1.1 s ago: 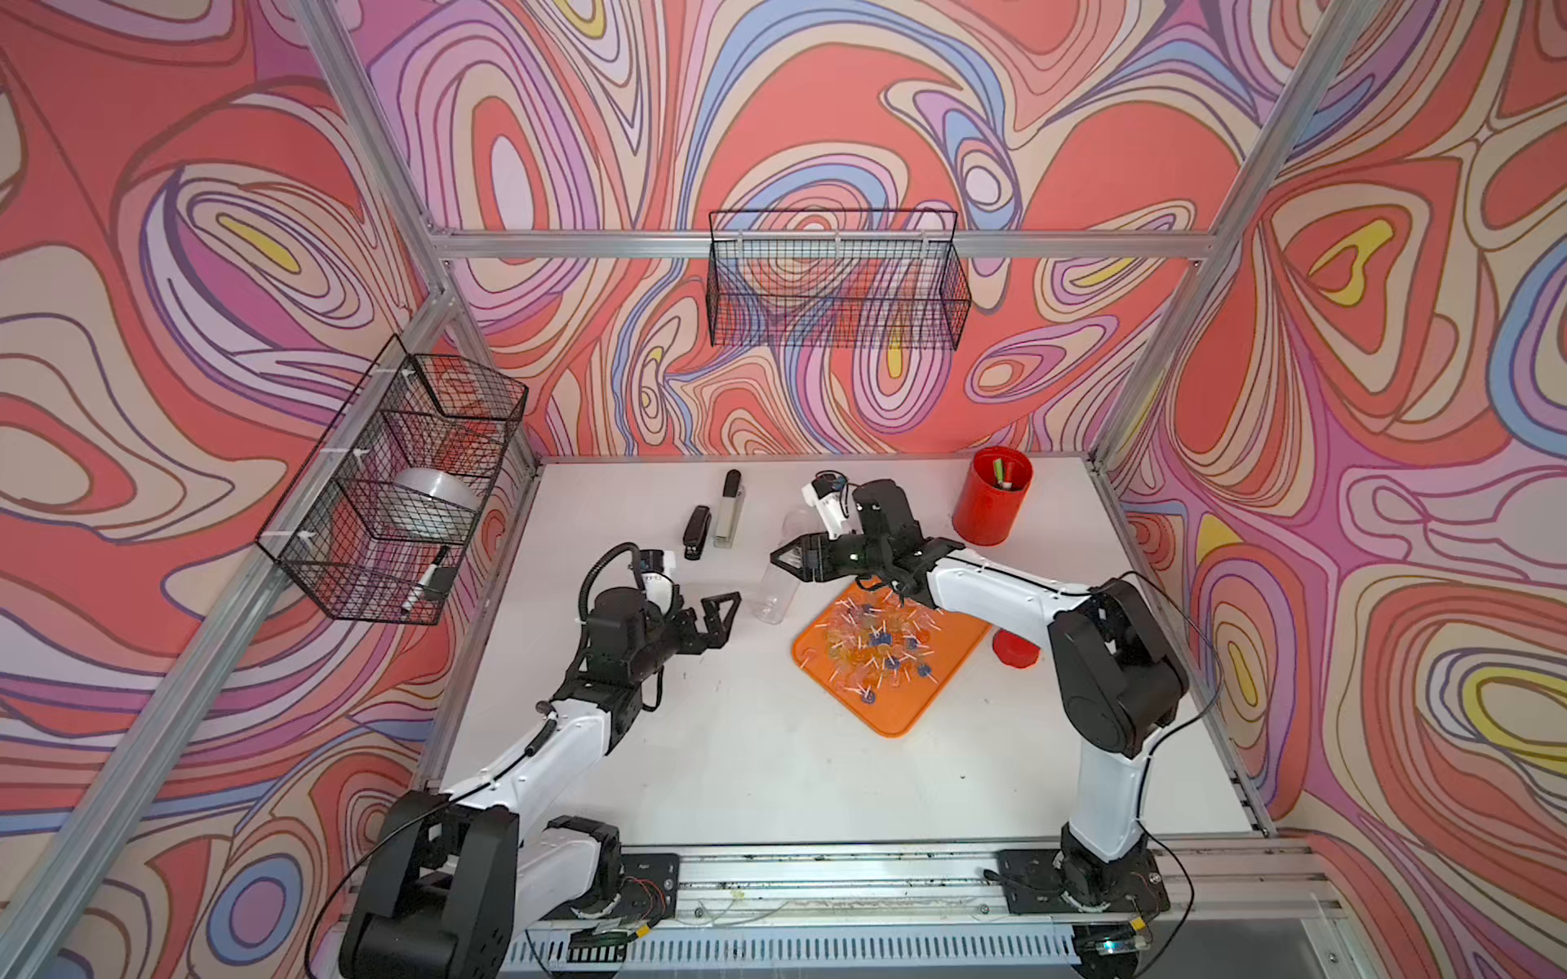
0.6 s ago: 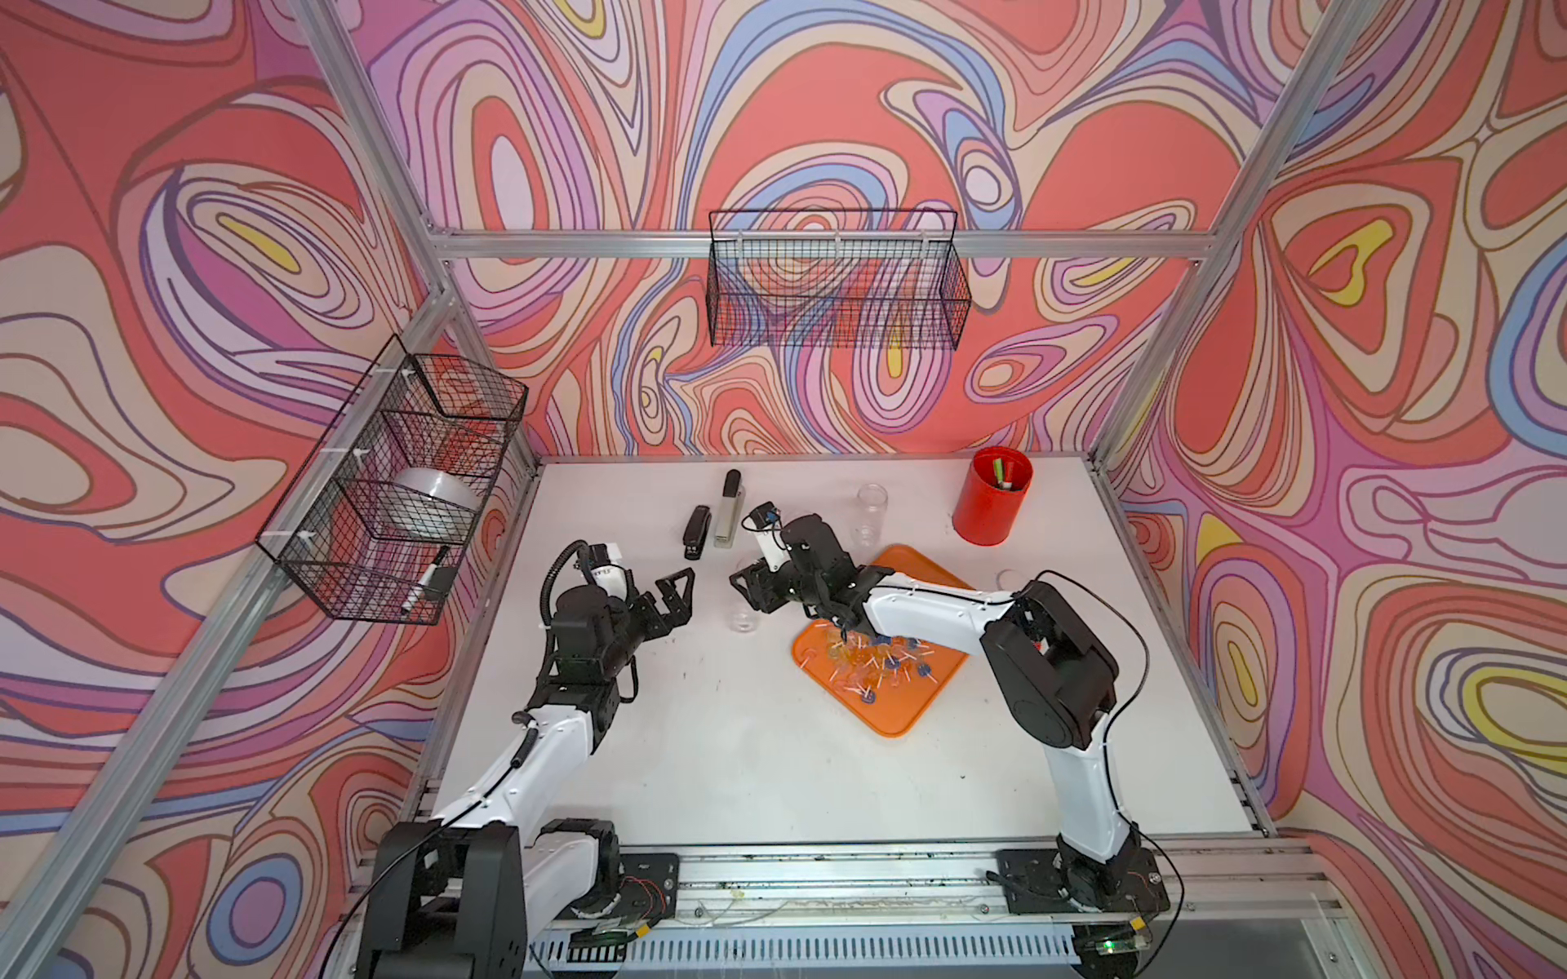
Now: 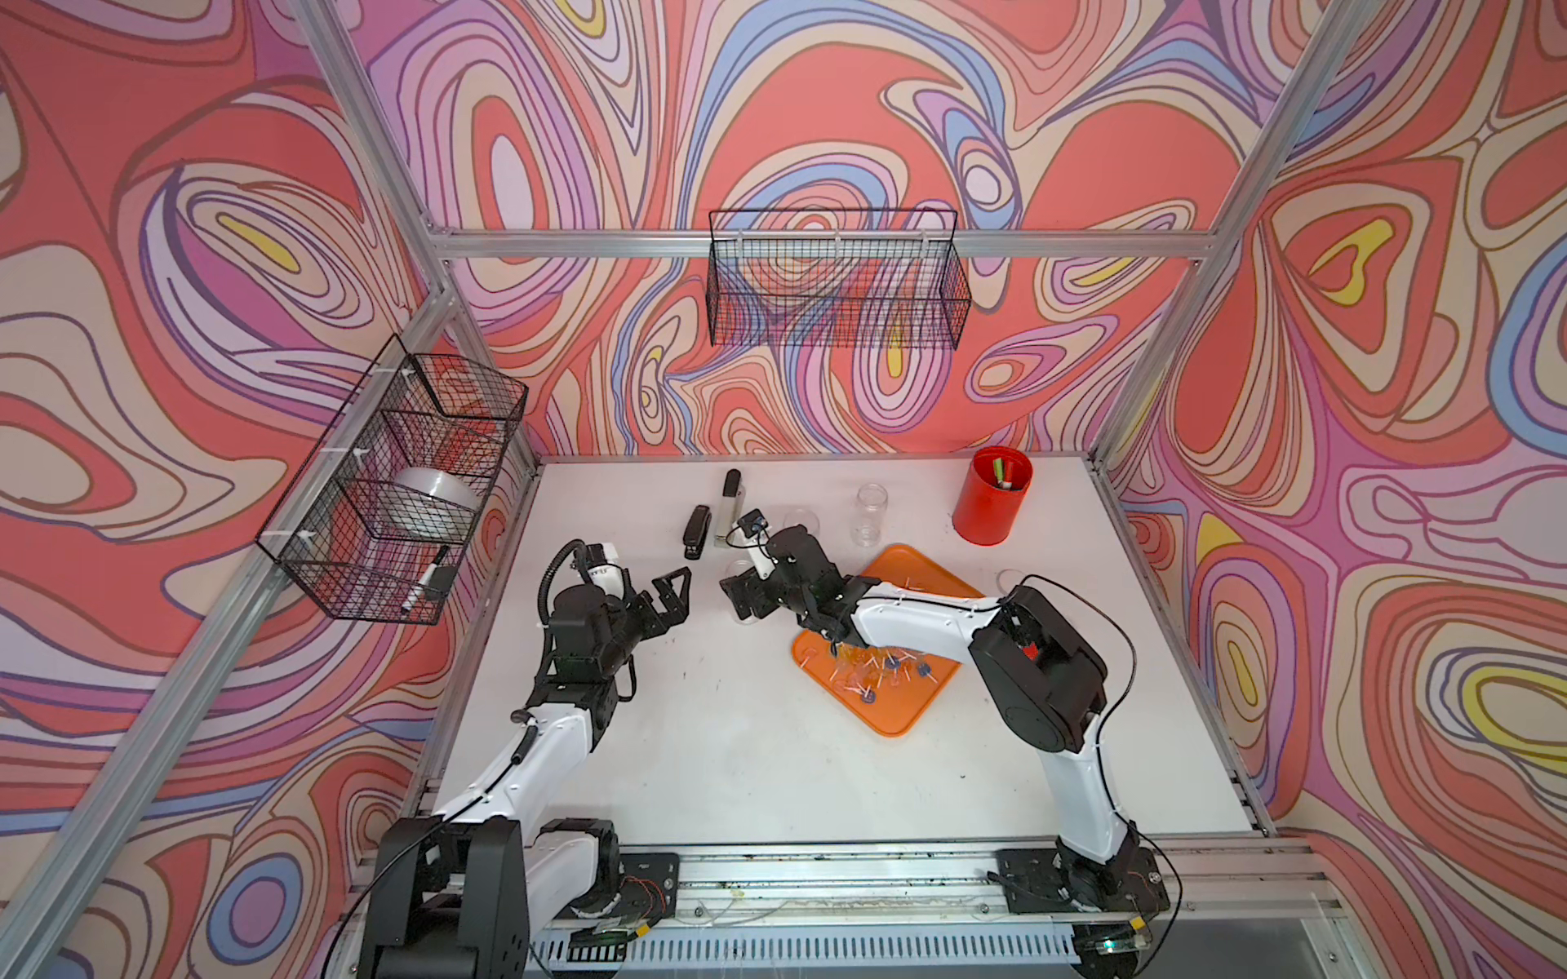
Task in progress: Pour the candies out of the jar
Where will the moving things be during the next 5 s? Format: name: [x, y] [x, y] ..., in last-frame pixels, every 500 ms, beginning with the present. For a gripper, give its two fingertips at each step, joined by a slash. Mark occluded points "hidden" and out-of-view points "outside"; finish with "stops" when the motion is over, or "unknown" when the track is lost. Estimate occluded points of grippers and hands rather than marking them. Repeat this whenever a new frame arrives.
robot's left gripper: [636, 590]/[684, 574] [606, 594]/[661, 576] [585, 610]/[644, 590] [592, 608]/[652, 601] [605, 587]/[663, 586] [605, 589]/[663, 588] [629, 589]/[639, 589] [611, 589]/[658, 588] stops
robot's right gripper: [721, 583]/[763, 556] [831, 511]/[889, 496] [970, 579]/[1030, 579] [1004, 563]/[1062, 572] [999, 563]/[1056, 571] stops

